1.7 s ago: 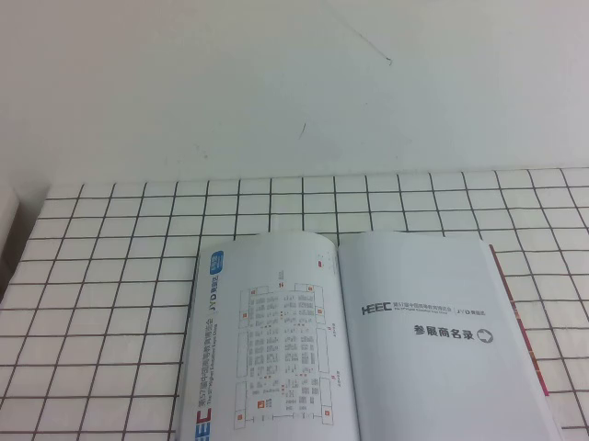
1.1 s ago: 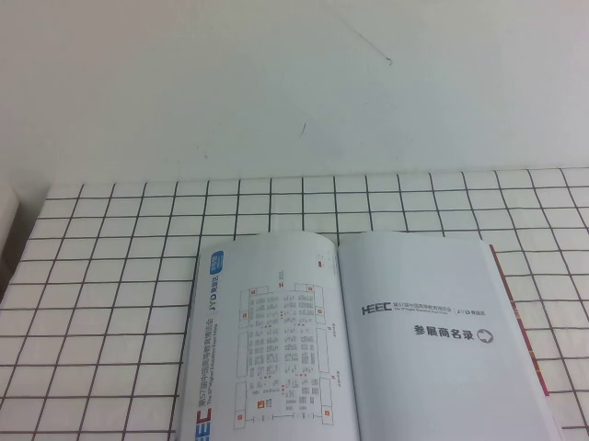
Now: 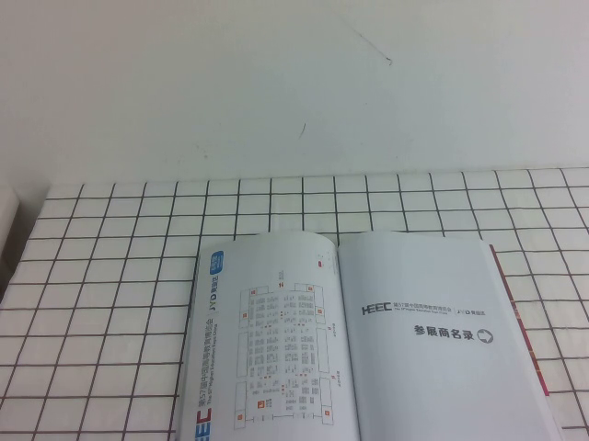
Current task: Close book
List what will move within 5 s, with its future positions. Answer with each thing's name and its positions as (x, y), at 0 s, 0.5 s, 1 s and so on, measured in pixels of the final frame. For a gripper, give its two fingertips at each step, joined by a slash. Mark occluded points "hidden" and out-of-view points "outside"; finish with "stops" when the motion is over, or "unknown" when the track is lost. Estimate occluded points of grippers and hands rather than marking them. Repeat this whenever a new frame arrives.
left gripper: outside outside outside outside outside outside outside (147, 338)/(145, 348) (178, 344)/(178, 354) (180, 361)/(181, 371) (240, 323)/(240, 333)
right gripper: outside outside outside outside outside outside outside (532, 364)/(527, 351) (510, 387)/(505, 375) (506, 402)/(502, 390) (506, 402)/(502, 390)

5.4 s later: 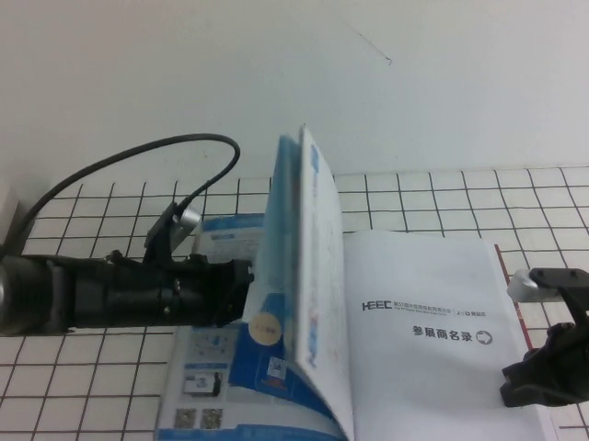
HEEC show catalogue book: (354, 326) (387, 322) (427, 323) (441, 332) (442, 337) (444, 341) stops
left gripper: (287, 292)/(287, 302) (296, 238)/(297, 250) (280, 178)/(281, 195) (254, 119)/(254, 141) outside outside outside outside outside outside outside
right gripper: (506, 402)/(502, 390) (506, 402)/(502, 390) (511, 393)/(507, 381) (519, 379)/(515, 367) outside outside outside outside outside outside outside

